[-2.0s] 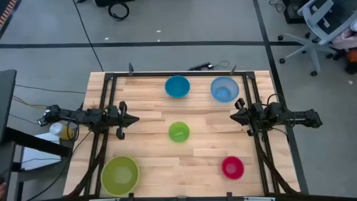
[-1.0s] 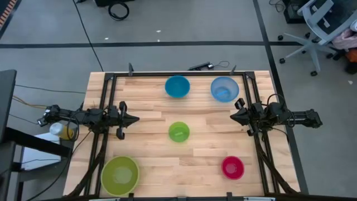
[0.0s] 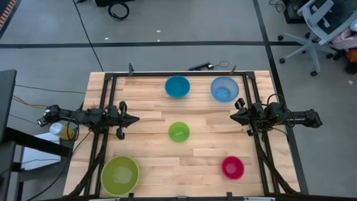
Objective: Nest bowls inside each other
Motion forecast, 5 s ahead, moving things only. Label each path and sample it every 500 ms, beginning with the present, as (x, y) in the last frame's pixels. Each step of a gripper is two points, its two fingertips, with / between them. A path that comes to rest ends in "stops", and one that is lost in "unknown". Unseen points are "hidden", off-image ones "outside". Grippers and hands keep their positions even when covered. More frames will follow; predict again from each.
translucent light blue bowl: (225, 89) (225, 89) (225, 89) (225, 89) (225, 89) (225, 89) (225, 89) (225, 89) (225, 89) (223, 90) (214, 96)
robot's left gripper: (139, 119)/(139, 119) (139, 118)/(139, 119) (139, 116)/(139, 117) (139, 112)/(139, 112) (145, 112)/(145, 112) (146, 104)/(148, 107) (145, 99)/(148, 103) (151, 91)/(154, 94) (153, 87)/(157, 92) (152, 92)/(156, 95) (152, 91)/(155, 95)
robot's right gripper: (230, 116)/(230, 116) (230, 116)/(230, 116) (232, 110)/(231, 109) (234, 91)/(234, 91) (223, 96)/(223, 96) (220, 84)/(222, 83) (222, 81)/(228, 81) (230, 83)/(237, 83) (234, 85)/(240, 85) (235, 88)/(240, 88) (233, 91)/(234, 91)

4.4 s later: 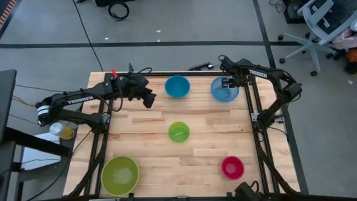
translucent light blue bowl: (225, 89) (216, 95) (207, 100) (197, 105) (185, 113) (173, 121) (161, 129) (147, 144) (119, 173) stops
robot's left gripper: (152, 91)/(156, 95) (152, 91)/(155, 96) (162, 88)/(165, 93) (169, 88)/(171, 93) (158, 104)/(162, 108) (147, 118)/(150, 120) (147, 122)/(148, 122) (138, 134)/(138, 134) (120, 156)/(120, 156) (119, 158)/(119, 158) (120, 153)/(121, 159)
robot's right gripper: (234, 87)/(240, 87) (234, 92)/(235, 92) (228, 91)/(228, 91) (209, 101)/(210, 101) (184, 106)/(184, 106) (174, 114)/(175, 114) (173, 120)/(174, 119) (173, 119)/(177, 113) (193, 101)/(199, 95) (195, 105)/(201, 99) (196, 111)/(203, 105)

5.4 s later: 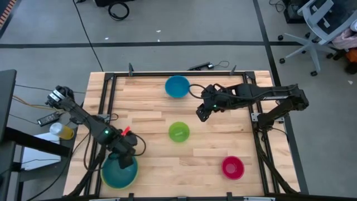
robot's left gripper: (127, 150)/(129, 157) (128, 148)/(129, 153) (125, 147)/(126, 152) (126, 149)/(129, 153) (138, 136)/(140, 140) (148, 118)/(151, 122) (142, 114)/(146, 118) (141, 105)/(144, 109) (149, 95)/(152, 98) (162, 86)/(165, 89) (163, 86)/(166, 88)
robot's right gripper: (198, 109)/(205, 103) (199, 108)/(206, 103) (200, 108)/(206, 102) (202, 109)/(208, 103) (200, 105)/(207, 101) (190, 93)/(196, 92) (185, 91)/(191, 91) (185, 90)/(187, 90) (185, 86)/(186, 85) stops

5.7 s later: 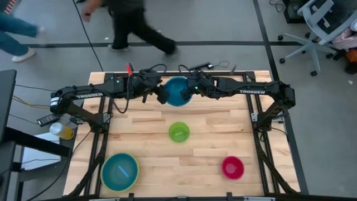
opaque teal bowl: (178, 92) (173, 96) (167, 100) (145, 132) (128, 161) (119, 181) (121, 175) (124, 169) stops
robot's left gripper: (162, 80)/(167, 84) (166, 85)/(168, 87) (161, 90)/(161, 91) (143, 121)/(143, 122) (126, 150)/(126, 150) (117, 172)/(117, 172) (120, 163)/(120, 163) (116, 159)/(121, 166) (112, 153)/(119, 160) (128, 141)/(135, 147) (140, 129)/(147, 134)
robot's right gripper: (187, 84)/(188, 83) (183, 87)/(183, 86) (178, 93)/(182, 91) (196, 82)/(203, 78) (215, 83)/(224, 79) (210, 94)/(218, 90) (209, 99)/(217, 94) (197, 104)/(204, 100) (187, 123)/(193, 118) (187, 131)/(191, 126) (188, 127)/(189, 127)

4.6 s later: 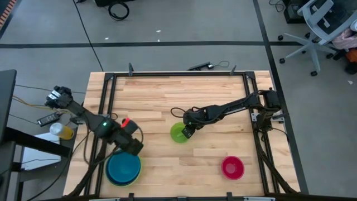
small translucent green bowl: (180, 132) (181, 133) (183, 134) (182, 135) (179, 137) (166, 135) (143, 137) (137, 149) (135, 148) (135, 147) (133, 145)
robot's left gripper: (131, 138)/(138, 144) (141, 128)/(148, 133) (141, 127)/(148, 132) (143, 128)/(150, 133) (148, 129)/(154, 135) (137, 128)/(143, 135) (120, 124)/(126, 130) (119, 128)/(125, 134) (123, 134)/(129, 139) (122, 136)/(128, 142) (125, 136)/(125, 137)
robot's right gripper: (187, 130)/(191, 126) (188, 127)/(189, 127) (188, 128)/(189, 127) (188, 128)/(188, 128) (183, 131)/(184, 130) (169, 127)/(169, 127) (145, 129)/(145, 129) (138, 139)/(139, 139) (137, 138)/(137, 138) (136, 137)/(136, 136) (135, 136)/(135, 135)

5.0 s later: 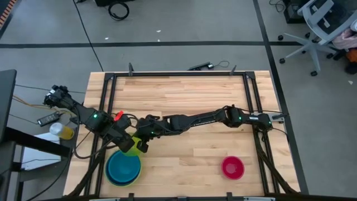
small translucent green bowl: (133, 145) (124, 152) (122, 165) (124, 165) (123, 164) stops
robot's left gripper: (125, 136)/(125, 137) (122, 141)/(122, 141) (123, 156)/(123, 156) (124, 155)/(124, 155) (122, 155)/(122, 156) (120, 152)/(123, 160) (121, 152)/(124, 160) (146, 141)/(149, 148) (151, 127)/(156, 133) stops
robot's right gripper: (135, 136)/(135, 135) (136, 131)/(137, 125) (152, 108)/(154, 101) (170, 101)/(172, 94) (187, 105)/(187, 98) (190, 115)/(189, 108) (196, 111)/(195, 104) (226, 130)/(228, 125) (234, 150)/(238, 147) (237, 159)/(240, 155) (237, 163)/(239, 159)

